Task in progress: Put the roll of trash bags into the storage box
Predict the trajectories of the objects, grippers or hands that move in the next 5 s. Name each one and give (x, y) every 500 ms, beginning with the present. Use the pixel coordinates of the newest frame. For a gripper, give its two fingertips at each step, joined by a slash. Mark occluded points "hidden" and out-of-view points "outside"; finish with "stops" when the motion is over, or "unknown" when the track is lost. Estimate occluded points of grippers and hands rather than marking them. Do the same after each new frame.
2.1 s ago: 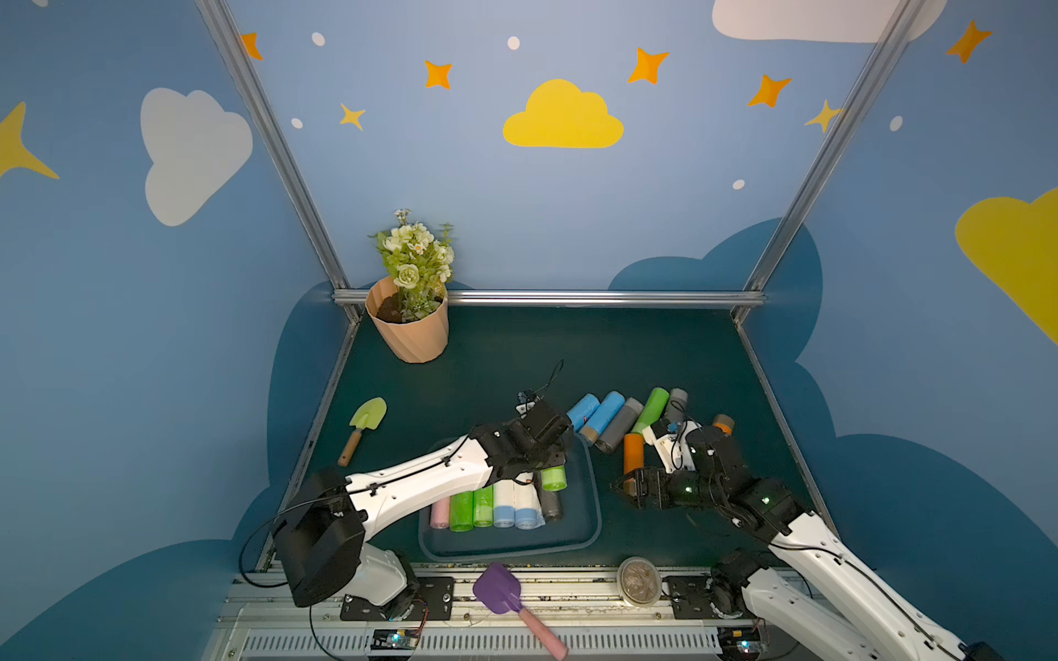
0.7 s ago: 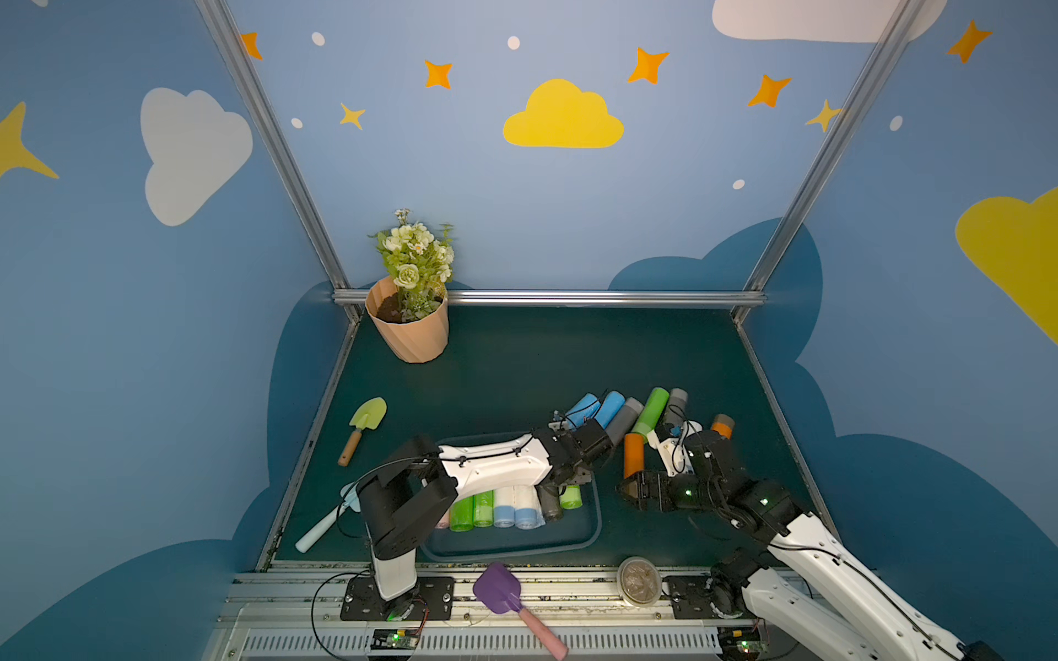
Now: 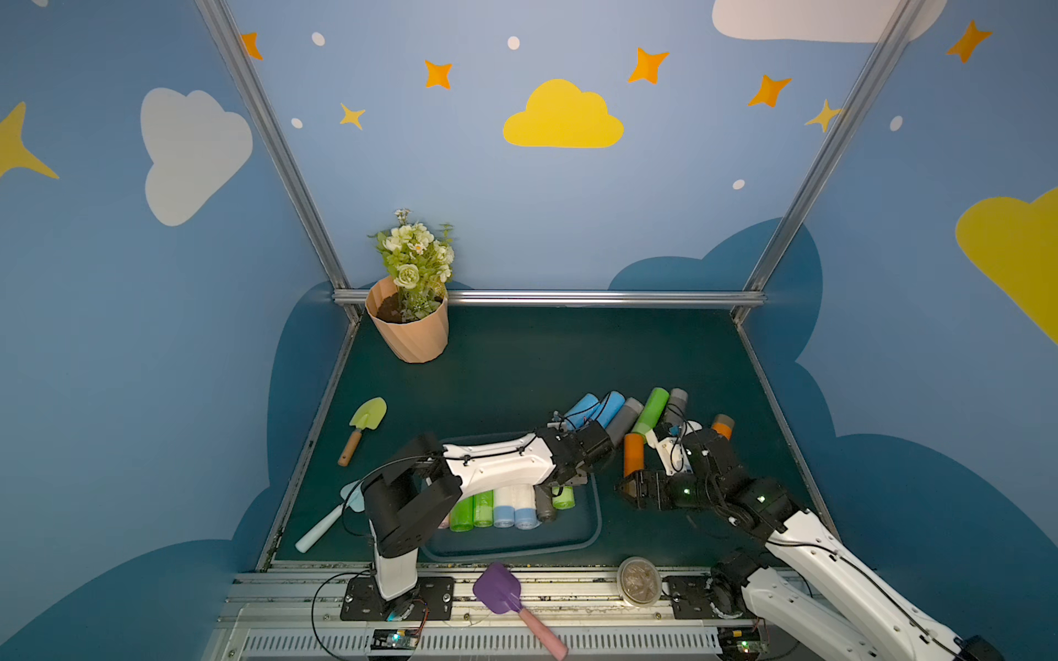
robot's left gripper: (554, 469)/(569, 470) (555, 472)/(570, 473) (555, 472)/(571, 473) (554, 472)/(572, 473) (553, 470)/(572, 471) (545, 463)/(566, 465) (553, 447)/(582, 459) (586, 430)/(618, 462) (590, 418)/(612, 460) (575, 421)/(597, 465) (575, 419)/(597, 463)
robot's right gripper: (616, 487)/(645, 484) (615, 486)/(644, 484) (615, 486)/(644, 484) (615, 486)/(644, 484) (615, 486)/(645, 484) (629, 465)/(663, 471) (690, 435)/(729, 456) (720, 440)/(757, 466) (719, 441)/(747, 461) (717, 440)/(740, 457) (711, 434)/(731, 449)

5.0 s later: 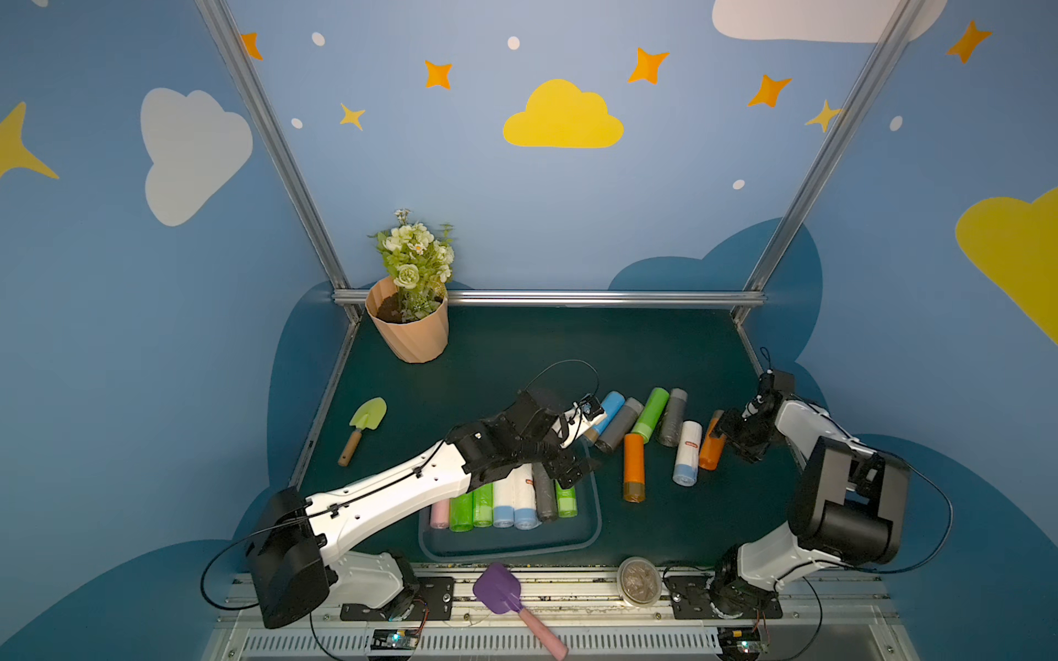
orange trash bag roll: (712, 440) (714, 437) (716, 426) (673, 432) (623, 450) (589, 470) (580, 475) (579, 480) stops
robot's left gripper: (575, 419)/(597, 463) (577, 418)/(599, 462) (559, 407)/(580, 448) (516, 410)/(528, 455) (517, 425)/(526, 474) (499, 449)/(513, 499) stops
robot's right gripper: (711, 434)/(731, 449) (709, 435)/(719, 442) (712, 425)/(720, 430) (666, 428)/(675, 430) (610, 458)/(619, 458) (578, 471)/(587, 471) (575, 478)/(584, 478) (573, 482)/(582, 482) stops

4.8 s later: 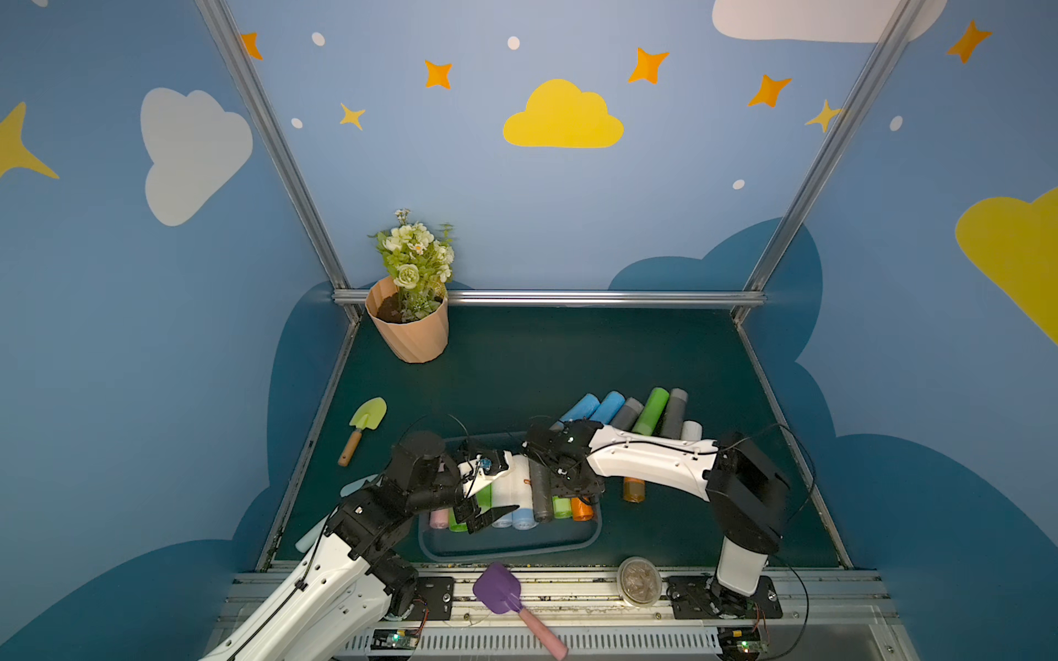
robot's left gripper: (504, 454)/(516, 505) (505, 454)/(517, 506) (505, 455)/(517, 506) (506, 456)/(517, 507) (506, 456)/(517, 507) (504, 451)/(519, 500) (550, 442)/(563, 489) (561, 437)/(571, 486) (555, 447)/(565, 494) (554, 447)/(563, 495) (542, 453)/(549, 502)
robot's right gripper: (571, 488)/(579, 487) (570, 489)/(583, 488) (569, 483)/(585, 482) (577, 468)/(581, 468) (575, 464)/(578, 463) (588, 450)/(601, 450) (686, 457)/(707, 469) (681, 451)/(701, 464) (678, 456)/(698, 467) (678, 458)/(691, 465) (680, 446)/(692, 452)

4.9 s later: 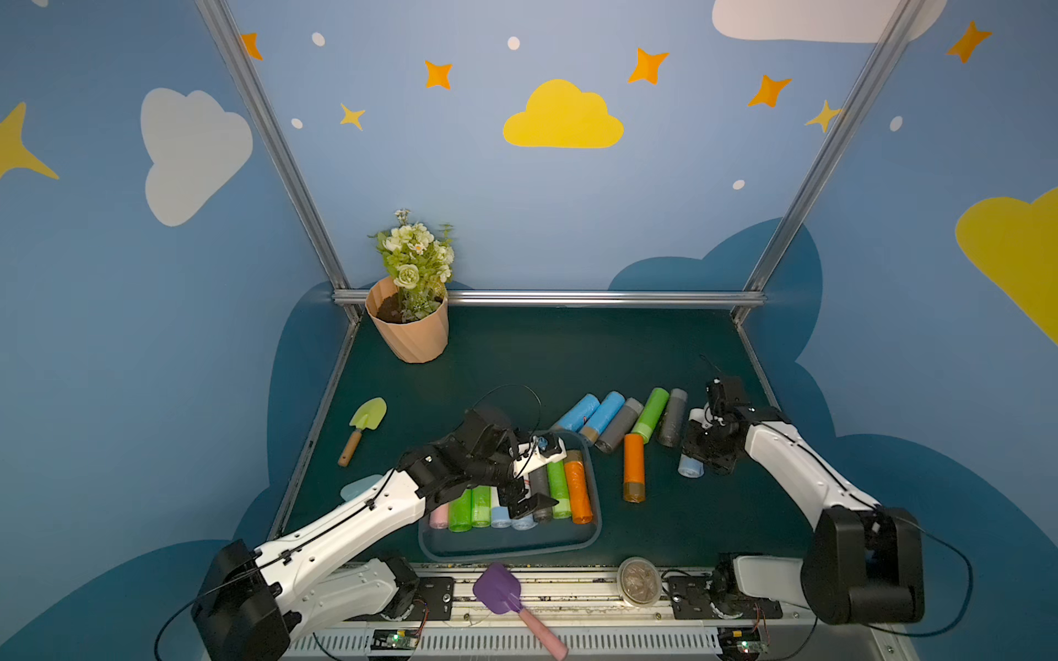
white and blue trash bag roll: (694, 443) (667, 434) (610, 446) (584, 462) (568, 473) stops
robot's left gripper: (547, 451)/(555, 500) (515, 442)/(526, 490) (503, 443)/(515, 490) stops
robot's right gripper: (682, 449)/(694, 455) (653, 443)/(666, 446) (598, 458)/(611, 459) (567, 482)/(580, 482) (557, 486)/(570, 487) (557, 488)/(570, 488) (558, 489)/(571, 490) (560, 490)/(573, 491) stops

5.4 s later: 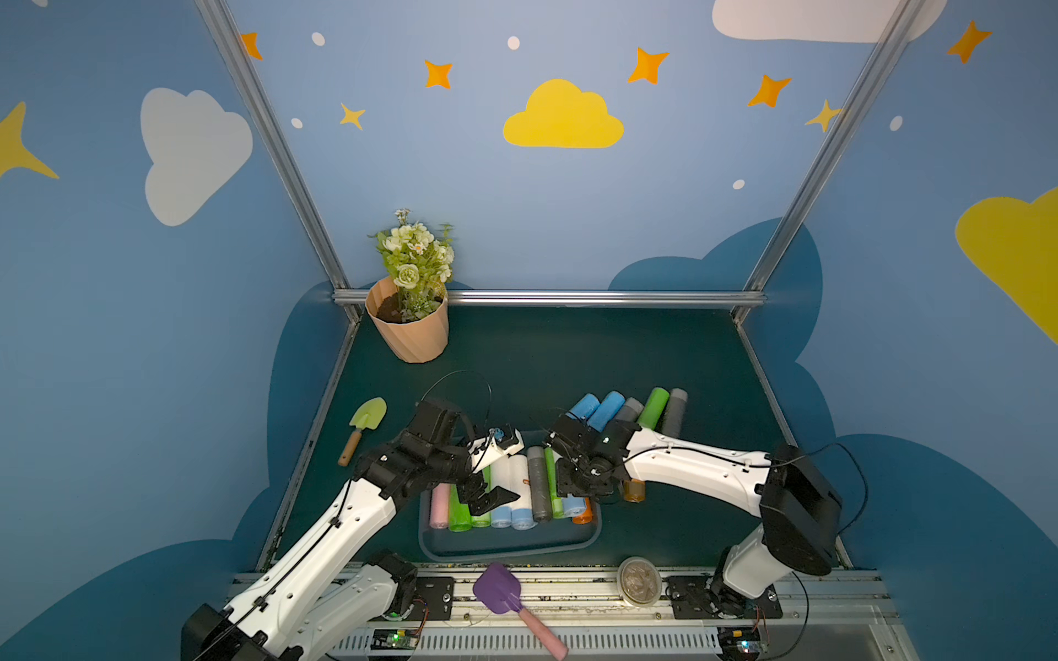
robot's left gripper: (507, 448)/(517, 496) (508, 449)/(517, 496) (508, 449)/(517, 497) (509, 450)/(518, 497) (517, 457)/(524, 505) (541, 459)/(544, 513) (563, 463)/(565, 517) (564, 465)/(566, 518) (563, 464)/(564, 518) (558, 456)/(562, 511) (545, 448)/(552, 502)
robot's right gripper: (559, 487)/(583, 488) (558, 487)/(584, 487) (557, 485)/(584, 486) (560, 479)/(587, 480) (571, 466)/(601, 467) (600, 459)/(637, 463) (641, 458)/(679, 472) (630, 471)/(657, 476) (622, 467)/(642, 470) (624, 462)/(636, 463) (615, 461)/(627, 461)

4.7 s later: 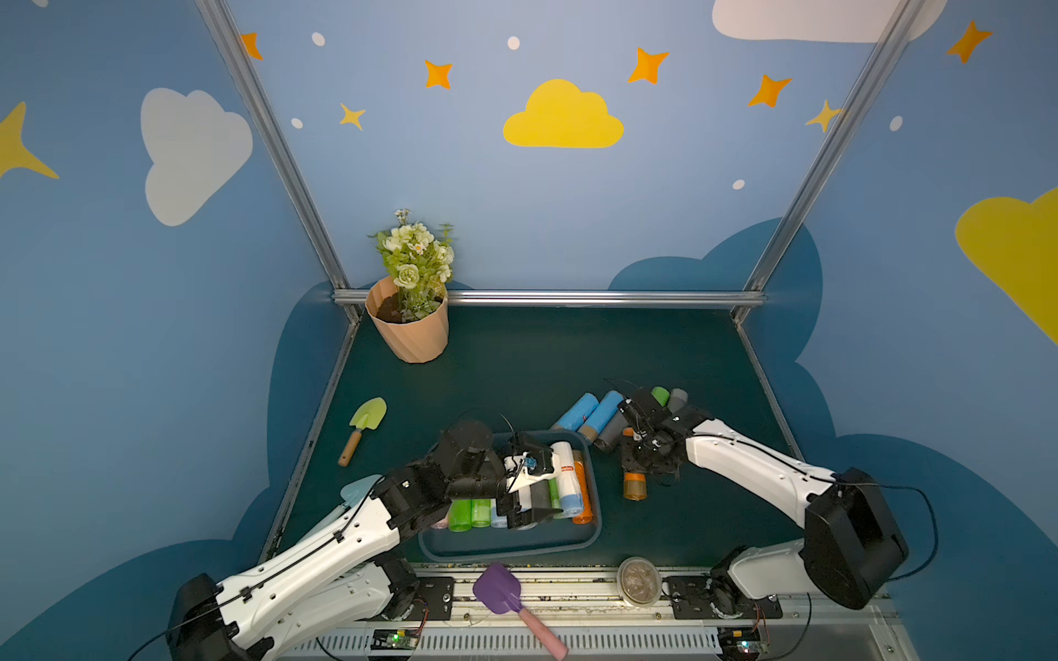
orange trash bag roll: (635, 463) (618, 456) (589, 461) (565, 467) (555, 474) stops
robot's left gripper: (555, 452)/(560, 508) (533, 443)/(542, 495) (501, 435)/(515, 483) (502, 440)/(515, 489) stops
robot's right gripper: (624, 463)/(636, 464) (609, 456)/(620, 456) (580, 462)/(591, 461) (555, 469)/(566, 469) (544, 477)/(555, 476) (541, 478)/(551, 477) (540, 479)/(551, 478) (539, 480)/(551, 480) (538, 481)/(552, 480) stops

